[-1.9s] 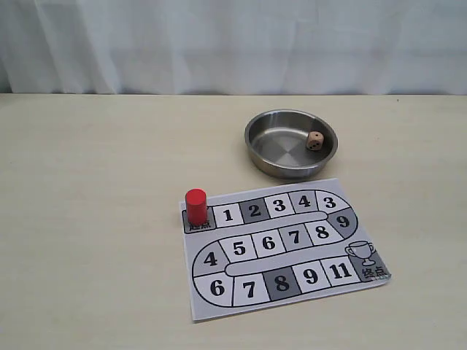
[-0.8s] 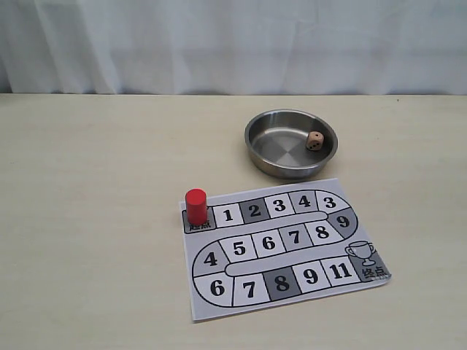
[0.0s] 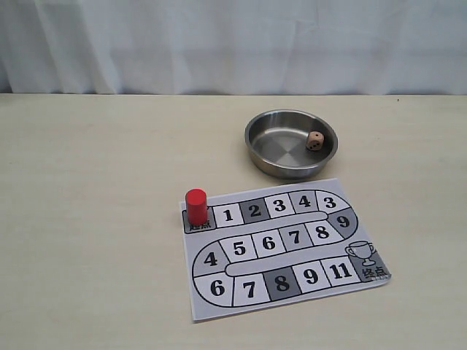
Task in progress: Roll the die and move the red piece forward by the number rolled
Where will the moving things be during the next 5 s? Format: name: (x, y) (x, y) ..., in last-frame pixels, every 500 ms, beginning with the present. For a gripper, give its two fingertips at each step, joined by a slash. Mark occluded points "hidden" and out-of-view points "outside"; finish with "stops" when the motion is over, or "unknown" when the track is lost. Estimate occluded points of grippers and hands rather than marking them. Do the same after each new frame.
robot's right gripper: outside outside (425, 128)/(459, 122) (379, 123)/(407, 118) (317, 117)/(341, 114) (297, 124)/(321, 126) (294, 125)/(328, 131) (295, 128)/(327, 131) (291, 128)/(323, 132) (290, 128)/(322, 131) (298, 130)/(330, 130)

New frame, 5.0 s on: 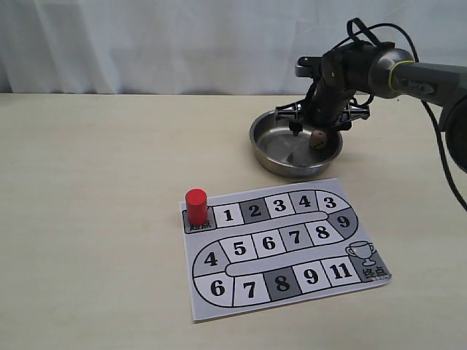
wooden die: (318, 139) (316, 139) (313, 138) (310, 132) (331, 132) (389, 166) (363, 206) (256, 236) (163, 239) (153, 246) (153, 246)
robot's right gripper: (298, 130)/(330, 130) (297, 133)/(329, 133) (294, 134)/(325, 136) (299, 133)/(317, 134) (306, 116)/(325, 116) (378, 159)/(401, 156) (383, 186)/(405, 185) (307, 193)/(355, 195) (341, 195)/(350, 195) (323, 183)/(326, 183) (249, 222)/(251, 220)

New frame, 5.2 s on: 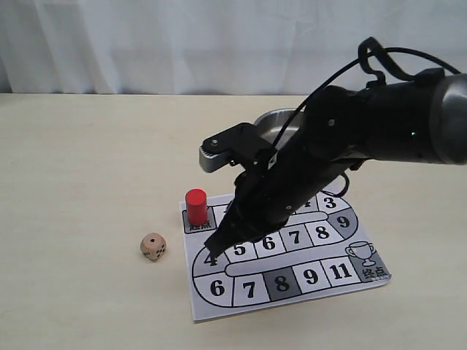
red cylindrical game piece: (196, 206) (196, 206) hidden hidden hidden hidden hidden (197, 207) (198, 207) (198, 208) (221, 187)
robot's right gripper: (228, 238)/(230, 236) (184, 275)/(187, 272) (156, 280)/(158, 278) (155, 287)/(157, 285) (157, 280)/(160, 278) (157, 280)/(159, 278) (140, 247)/(170, 225) (172, 212)/(203, 188) (175, 215)/(204, 194) (183, 216)/(202, 202) (208, 192)/(228, 180)

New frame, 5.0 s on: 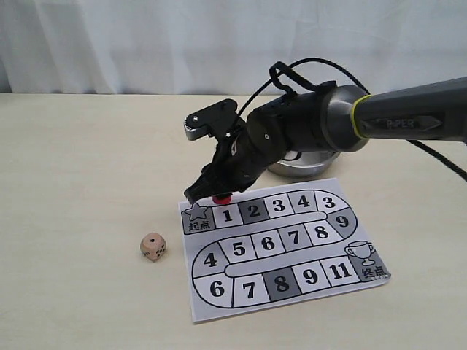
red cylindrical game piece: (221, 187) (223, 201) stops
robot's right gripper: (208, 192)/(228, 180) (212, 208)/(232, 198) (201, 189)/(234, 176) (272, 167)/(275, 166) (366, 188)/(369, 187) (373, 190)/(376, 189) (435, 123)/(439, 122) outside outside outside outside

